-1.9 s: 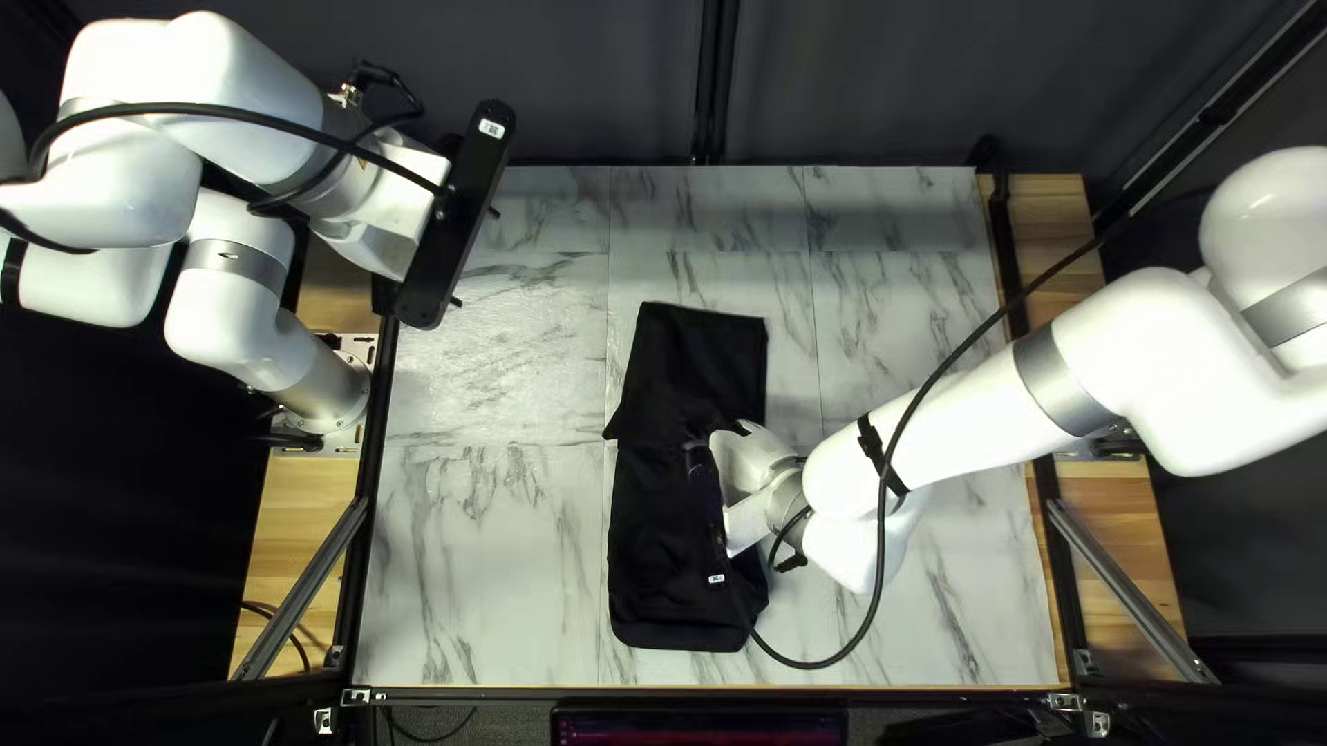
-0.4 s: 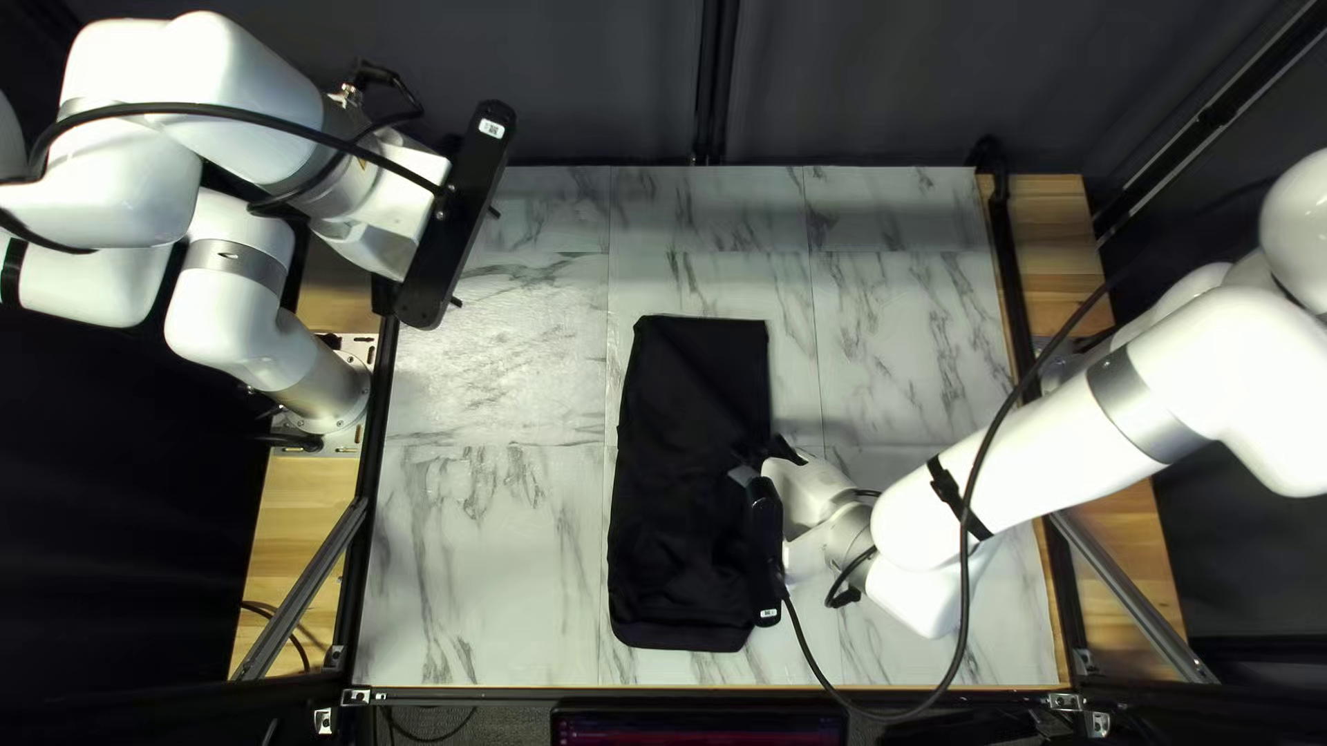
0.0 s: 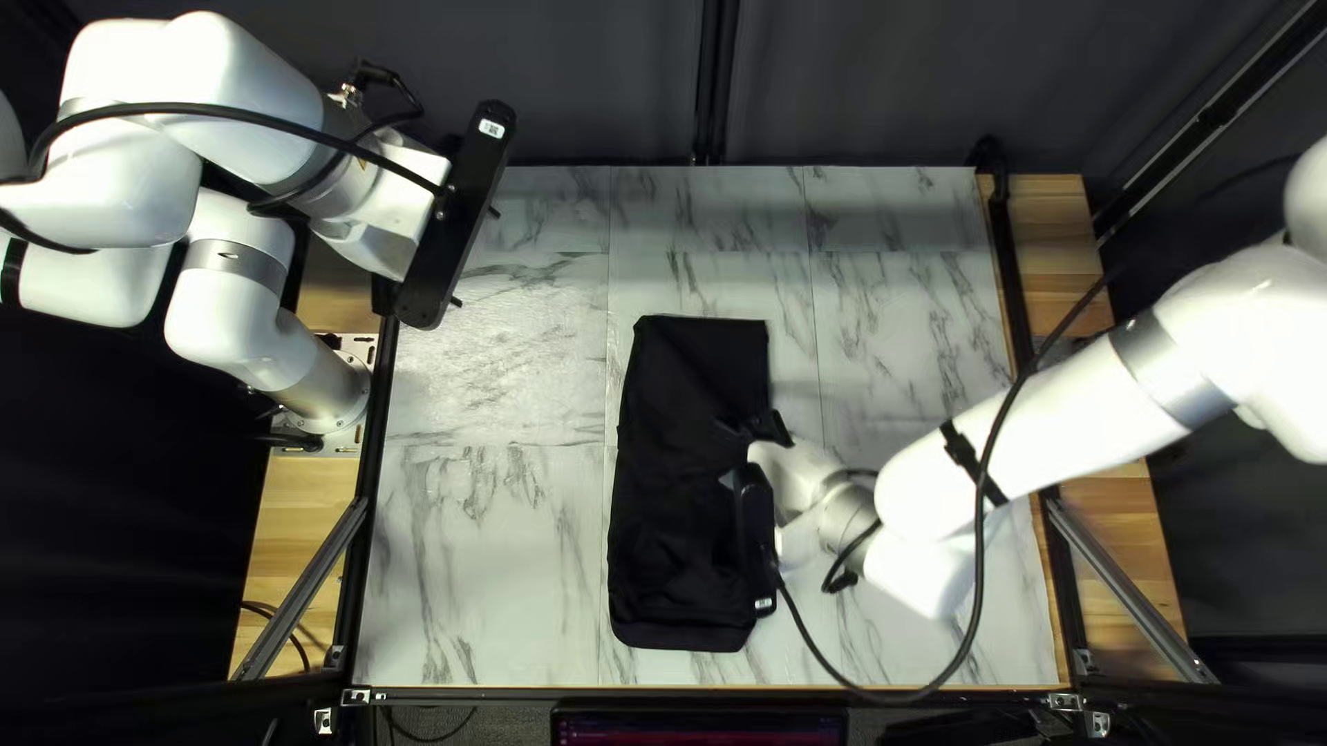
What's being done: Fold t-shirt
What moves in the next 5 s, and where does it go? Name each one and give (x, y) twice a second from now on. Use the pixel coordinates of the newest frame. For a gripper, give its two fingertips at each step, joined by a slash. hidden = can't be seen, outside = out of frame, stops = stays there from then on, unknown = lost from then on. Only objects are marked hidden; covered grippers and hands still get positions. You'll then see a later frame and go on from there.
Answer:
left gripper: (498, 216)/(458, 305) (498, 216)/(458, 305) (498, 216)/(458, 305) (498, 216)/(458, 305) (498, 216)/(458, 305) (498, 216)/(458, 305) (498, 216)/(458, 305) (498, 216)/(458, 305) (498, 216)/(458, 305) (519, 275)/(484, 361) (556, 374)/(527, 454)
right gripper: (717, 423)/(721, 481) (711, 325)/(718, 389) (688, 355)/(695, 416) (671, 370)/(680, 429) (662, 379)/(671, 436) (664, 390)/(673, 448) (733, 453)/(746, 520) (773, 544)/(789, 614) (782, 593)/(798, 661) stops

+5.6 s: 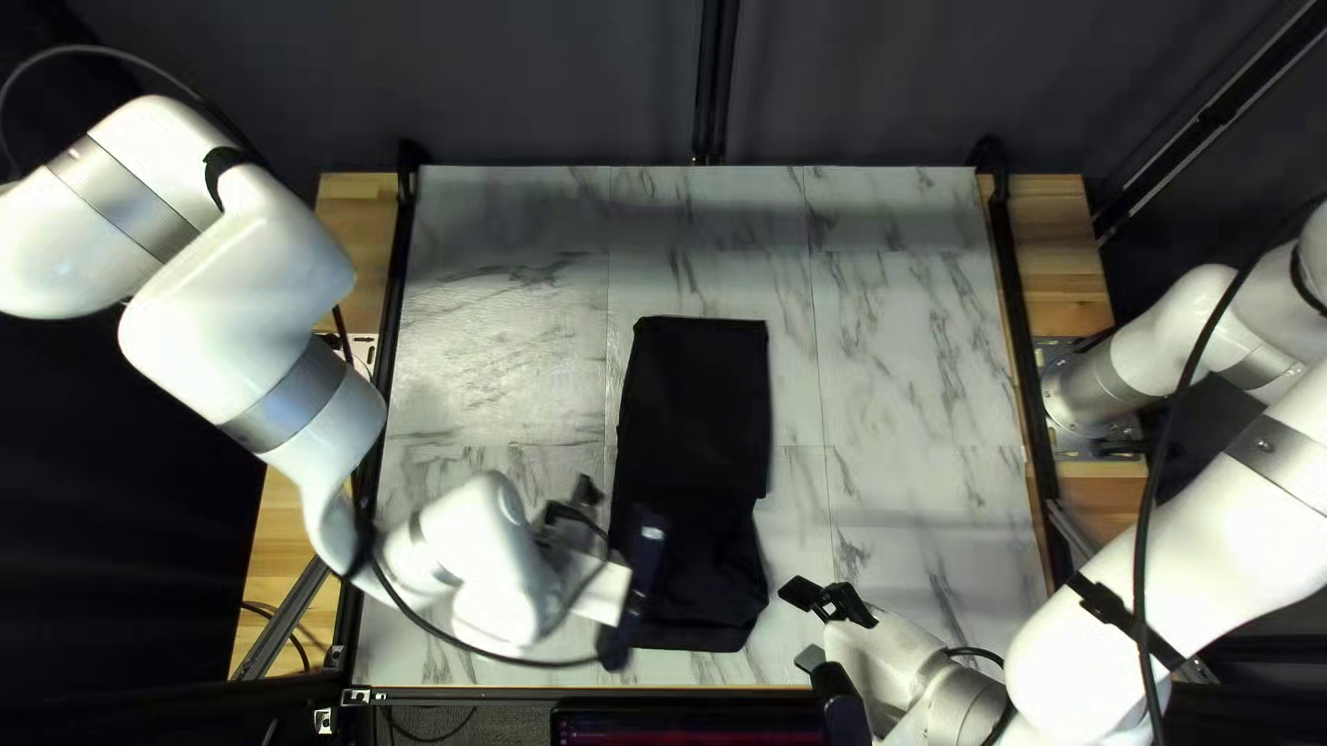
left gripper: (599, 493)/(578, 566) (595, 495)/(571, 566) (597, 497)/(572, 568) (599, 501)/(574, 572) (603, 535)/(585, 603) (611, 572)/(593, 636) (618, 592)/(601, 654) (628, 585)/(611, 646) (628, 575)/(610, 633) (630, 557)/(616, 598) (627, 555)/(619, 576)
right gripper: (782, 593)/(798, 661) (782, 593)/(798, 661) (782, 593)/(798, 661) (780, 595)/(796, 663) (769, 593)/(782, 661) (743, 600)/(757, 664) (732, 606)/(746, 666) (730, 611)/(742, 673) (730, 608)/(744, 667) (741, 586)/(753, 630) (749, 587)/(756, 609)

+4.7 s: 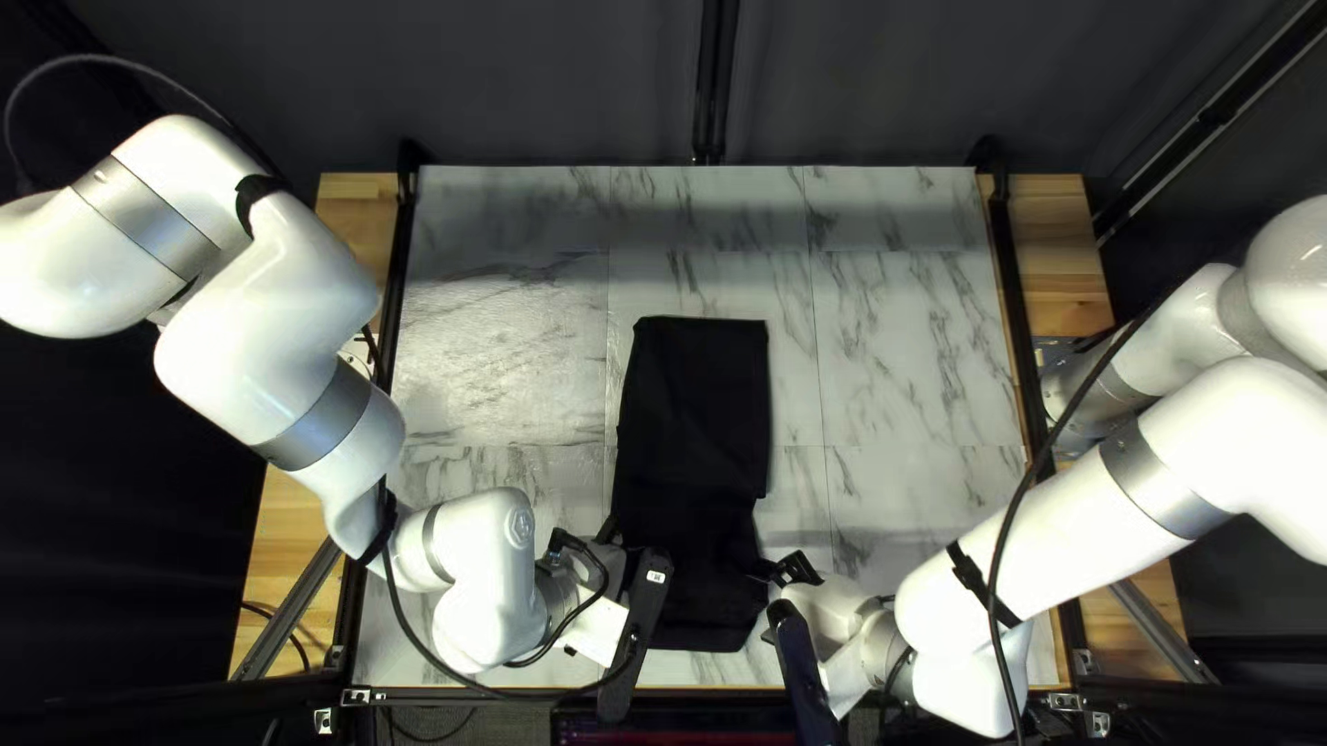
black t-shirt: (690, 485) (691, 482) (694, 467) (697, 439) (702, 414) (711, 385) (709, 425) (709, 403) (714, 374) (720, 354) (726, 345)
left gripper: (630, 549)/(618, 582) (624, 558)/(620, 571) (622, 518)/(618, 530) (635, 457)/(631, 467) (642, 422)/(638, 433) (648, 388)/(644, 398) (641, 434)/(637, 444) (658, 379)/(654, 389) (681, 328)/(677, 339) (702, 295)/(698, 305) (716, 277)/(708, 295)
right gripper: (746, 576)/(757, 613) (751, 594)/(755, 605) (757, 571)/(761, 581) (763, 521)/(767, 531) (765, 475)/(767, 485) (772, 450)/(774, 461) (776, 484)/(779, 494) (774, 425)/(776, 435) (783, 384)/(785, 395) (794, 361)/(796, 372) (799, 351)/(801, 367)

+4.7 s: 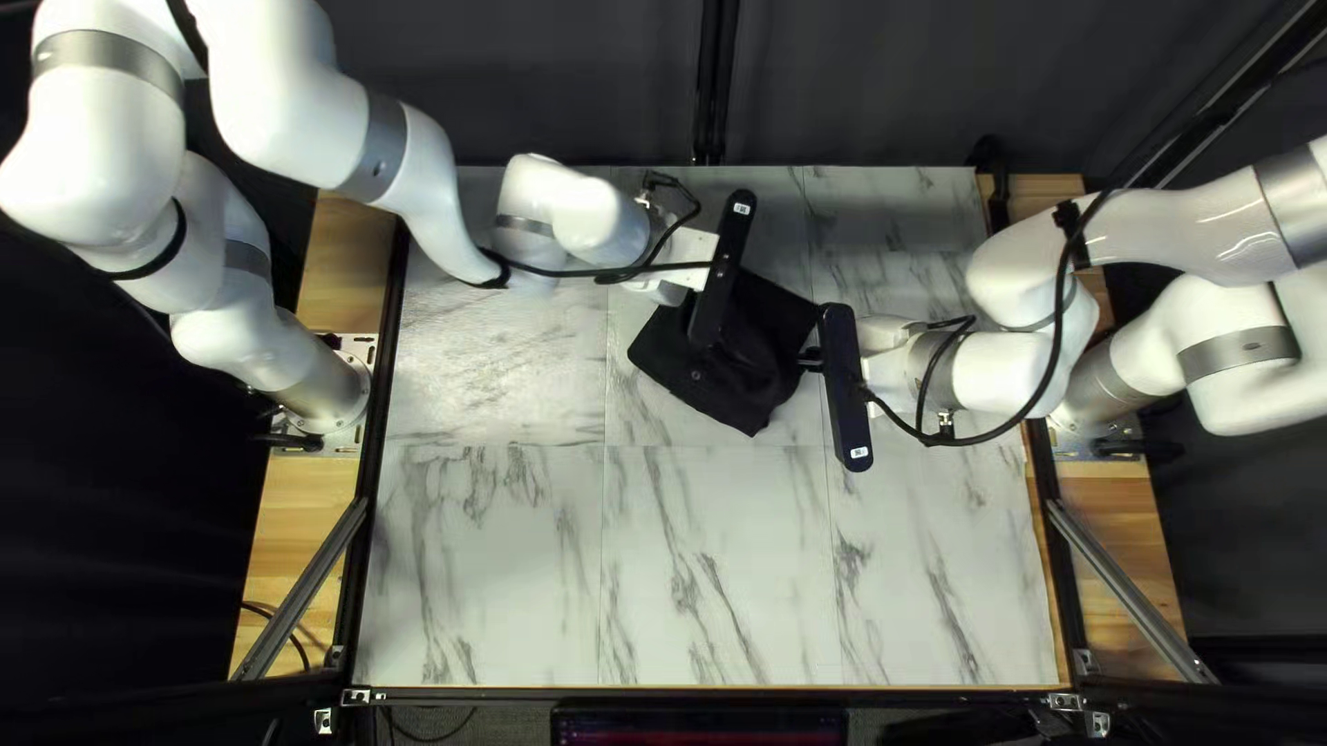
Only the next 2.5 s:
left gripper: (711, 286)/(707, 296) (719, 270)/(709, 294) (734, 242)/(711, 298) (715, 259)/(689, 319) (679, 240)/(652, 307) (620, 166)/(592, 244)
right gripper: (798, 354)/(800, 365) (800, 348)/(802, 369) (811, 317)/(817, 373) (821, 308)/(827, 377) (864, 278)/(870, 358) (954, 215)/(962, 305)

